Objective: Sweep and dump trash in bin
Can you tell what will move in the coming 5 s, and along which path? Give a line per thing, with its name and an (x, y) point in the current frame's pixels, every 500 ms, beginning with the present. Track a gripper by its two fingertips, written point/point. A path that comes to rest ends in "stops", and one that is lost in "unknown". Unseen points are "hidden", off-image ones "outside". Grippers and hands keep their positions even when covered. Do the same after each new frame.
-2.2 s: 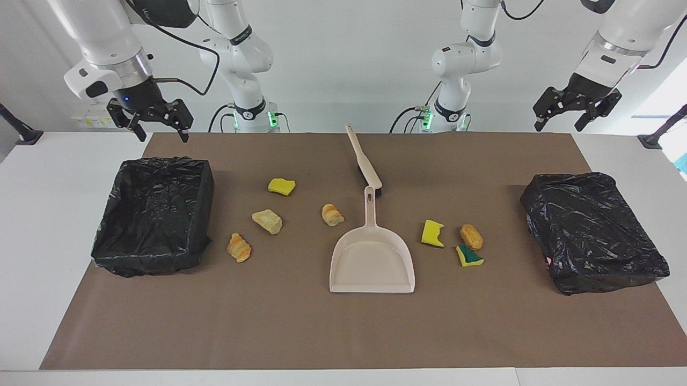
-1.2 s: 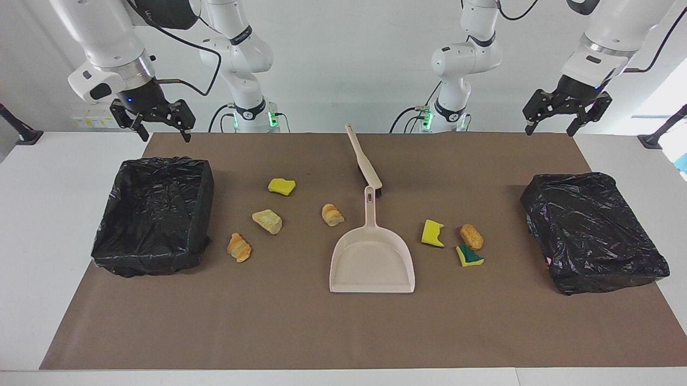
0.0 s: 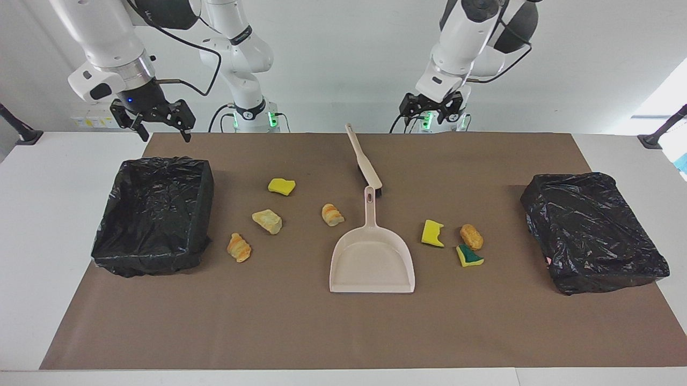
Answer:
beige hand brush: (365, 164) (365, 164) (365, 164) (365, 164) (365, 164) (372, 164) (404, 162) (463, 173) (522, 207) (523, 219) (509, 228)
robot's left gripper: (409, 124)/(439, 122) (360, 134)/(386, 130) (345, 150)/(368, 144) (342, 146)/(365, 140) (341, 143)/(360, 139) (353, 141)/(360, 139) (385, 130)/(392, 129) (449, 136)/(457, 136) (511, 172)/(520, 173) (513, 190)/(522, 191) (501, 193)/(510, 194)
robot's right gripper: (148, 139)/(187, 140) (149, 139)/(187, 140) (149, 139)/(188, 140) (149, 139)/(188, 139) (149, 138)/(188, 139) (149, 138)/(188, 139) (182, 156)/(218, 154) (261, 178)/(294, 178) (310, 189)/(342, 189) (348, 207)/(375, 206) (357, 212)/(379, 211)

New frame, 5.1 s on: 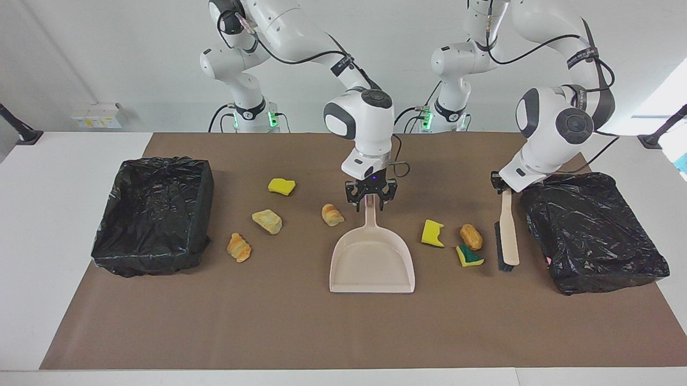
beige hand brush: (507, 229) (508, 229) (511, 229) (511, 228) (503, 227) (477, 225) (447, 219) (419, 202) (443, 189) (468, 211) (462, 216)
pale pink dustpan: (371, 253) (372, 253) (373, 253) (366, 239) (363, 227) (368, 220) (375, 220) stops
notched yellow-green sponge: (433, 233) (433, 233) (433, 233) (433, 233) (433, 233) (431, 233) (416, 232) (386, 232) stops
green-yellow sponge wedge: (469, 255) (469, 255) (469, 255) (469, 255) (469, 256) (463, 262) (443, 264) (417, 245) (430, 222) (444, 235) (440, 234)
brown bread roll: (471, 236) (471, 236) (471, 236) (471, 236) (470, 236) (459, 233) (432, 228) (399, 213) stops
robot's left gripper: (500, 192)/(509, 193) (500, 192)/(508, 193) (500, 192)/(508, 193) (499, 193)/(507, 193) (492, 193)/(500, 193) (471, 191)/(479, 191) (440, 185)/(448, 186) (414, 166)/(422, 166) (436, 153)/(444, 153) (460, 173)/(468, 174) (456, 182)/(464, 183)
robot's right gripper: (358, 211)/(380, 210) (362, 209)/(378, 208) (358, 211)/(368, 210) (334, 195)/(342, 191) (321, 202)/(325, 195) (327, 209)/(328, 201) (333, 213)/(333, 205) stops

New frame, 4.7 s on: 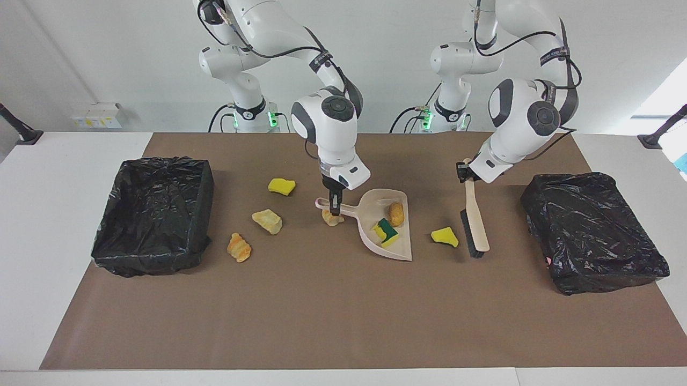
beige hand brush: (473, 216) (456, 216) (421, 203) (425, 196) (443, 189) (452, 183) (424, 169) (386, 164) (367, 164) stops
pale pink dustpan: (378, 221) (378, 221) (379, 221) (381, 221) (375, 218) (325, 214) (243, 214) (167, 204) (121, 193) (110, 183) (105, 174)
notched yellow-green sponge: (384, 232) (384, 232) (385, 234) (386, 233) (380, 230) (331, 225) (249, 226) (175, 215) (135, 206) (126, 199) (133, 197)
green-yellow sponge wedge: (444, 236) (438, 234) (404, 216) (397, 216) (388, 213) (340, 206) (261, 205) (190, 196) (160, 194) (159, 200) (162, 203)
brown bread roll: (396, 214) (396, 214) (386, 210) (377, 208) (367, 205) (317, 199) (238, 199) (166, 187) (140, 181) (168, 185) (189, 188)
robot's left gripper: (462, 180)/(470, 181) (447, 180)/(455, 180) (411, 164)/(419, 165) (415, 159)/(422, 159) (432, 151)/(440, 151) (444, 142)/(452, 143) (414, 136)/(423, 136) (376, 130)/(384, 130) (354, 135)/(361, 135) (354, 139)/(360, 138) (356, 141)/(363, 141)
robot's right gripper: (335, 215)/(336, 207) (335, 215)/(336, 207) (338, 216)/(338, 208) (339, 216)/(339, 208) (335, 216)/(335, 208) (277, 207)/(278, 198) (180, 211)/(184, 201) (101, 197)/(106, 187) (50, 175)/(55, 164) (52, 162)/(56, 152) (39, 148)/(42, 137)

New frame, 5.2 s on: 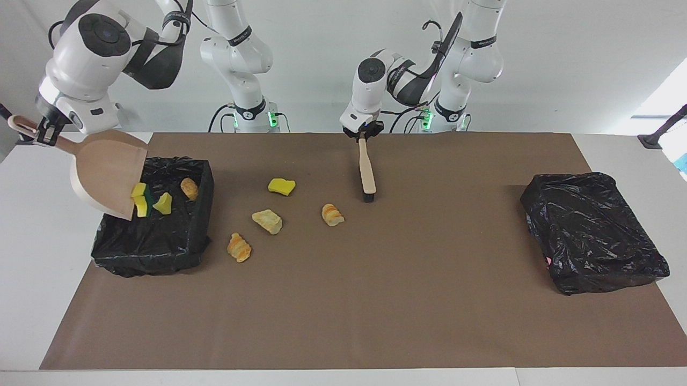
pale pink dustpan: (101, 169) (98, 165) (153, 184) (204, 204) (248, 226) (307, 246) (351, 264) (363, 273) stops
notched yellow-green sponge: (140, 199) (136, 211) stops
robot's left gripper: (357, 141)/(363, 141) (357, 143)/(364, 143) (356, 144)/(366, 144) (352, 148)/(377, 145) (377, 158)/(403, 154) (425, 173)/(452, 168) (463, 204)/(491, 197) (465, 207)/(495, 201) (452, 211)/(483, 207) (394, 228)/(428, 228) (369, 231)/(401, 233)
robot's right gripper: (39, 142)/(43, 131) (36, 136)/(40, 125) (91, 156)/(97, 146) (150, 163)/(160, 156) (218, 176)/(230, 173) (293, 195)/(304, 194) (344, 216)/(354, 215) (351, 225)/(375, 225) (341, 194)/(374, 193) (330, 161)/(360, 161) (341, 144)/(369, 143)

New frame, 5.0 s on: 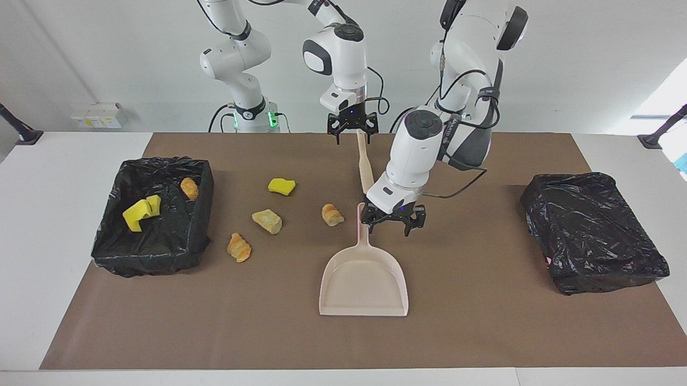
beige hand brush: (366, 168) hidden hidden hidden (362, 168) (330, 170) (277, 186) (234, 215) (239, 226) (289, 213) (326, 205)
pale pink dustpan: (363, 274) (363, 274) (363, 274) (379, 274) (398, 274) (447, 268) (459, 248) (442, 235) (423, 226) (413, 218) (393, 213)
pale bread chunk: (267, 221) (267, 221) (267, 221) (267, 221) (267, 221) (267, 221) (267, 221) (267, 221) (277, 216) (301, 203) (332, 195)
striped croissant: (238, 248) (238, 248) (238, 248) (238, 248) (238, 248) (238, 248) (238, 248) (239, 248) (258, 241) (306, 224) (341, 218)
small croissant piece: (333, 214) (333, 214) (333, 214) (333, 214) (333, 214) (333, 214) (333, 214) (333, 214) (333, 214) (333, 214) (352, 208)
robot's left gripper: (371, 231)/(404, 234) (349, 228)/(379, 233) (352, 228)/(382, 232) (363, 230)/(374, 232) (409, 223)/(420, 228) (484, 223)/(495, 230) (513, 212)/(520, 221) (481, 213)/(485, 222) (465, 203)/(469, 211) (451, 195)/(455, 203) (431, 191)/(434, 199)
robot's right gripper: (340, 144)/(368, 143) (350, 143)/(375, 142) (350, 147)/(369, 146) (354, 150)/(365, 150) (356, 149)/(363, 149) (330, 144)/(337, 145) (277, 158)/(285, 159) (227, 189)/(236, 189) (227, 207)/(235, 207) (281, 188)/(288, 186) (318, 180)/(325, 178)

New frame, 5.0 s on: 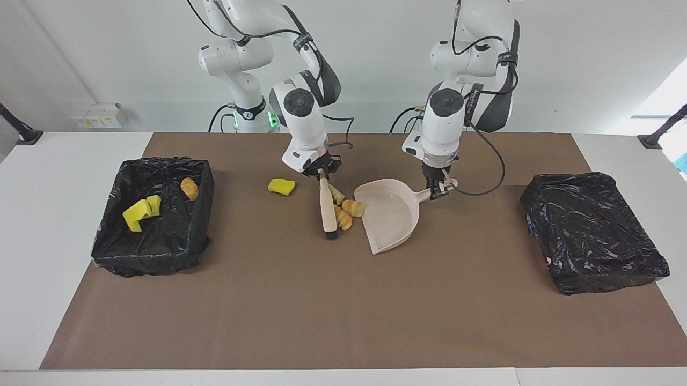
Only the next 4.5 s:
beige hand brush: (327, 205) (361, 201) (336, 194) (293, 174) (284, 166) (280, 162) (316, 178) (359, 184) (355, 183) (336, 175)
yellow sponge piece: (281, 187) (281, 187) (281, 187) (281, 187) (281, 187) (286, 187) (327, 195) (372, 200) (371, 204) (370, 212)
pale bread chunk: (334, 194) (337, 193) (342, 200) (346, 204) (346, 204) (346, 204) (350, 205) (382, 216) (385, 222) (390, 229)
striped croissant: (342, 218) (377, 221) (393, 225) (394, 226) (394, 226) (394, 226) (394, 226) (397, 228) (399, 232) (406, 240)
small croissant piece: (353, 208) (376, 201) (387, 203) (389, 204) (389, 204) (389, 204) (389, 204) (397, 204) (397, 207) (400, 214)
robot's right gripper: (320, 179)/(328, 178) (364, 175)/(371, 173) (335, 164)/(343, 163) (303, 145)/(311, 148) (284, 131)/(290, 136) (292, 140)/(298, 143) (320, 154)/(327, 156) (352, 159)/(360, 158) (358, 154)/(366, 153) (326, 148)/(335, 147)

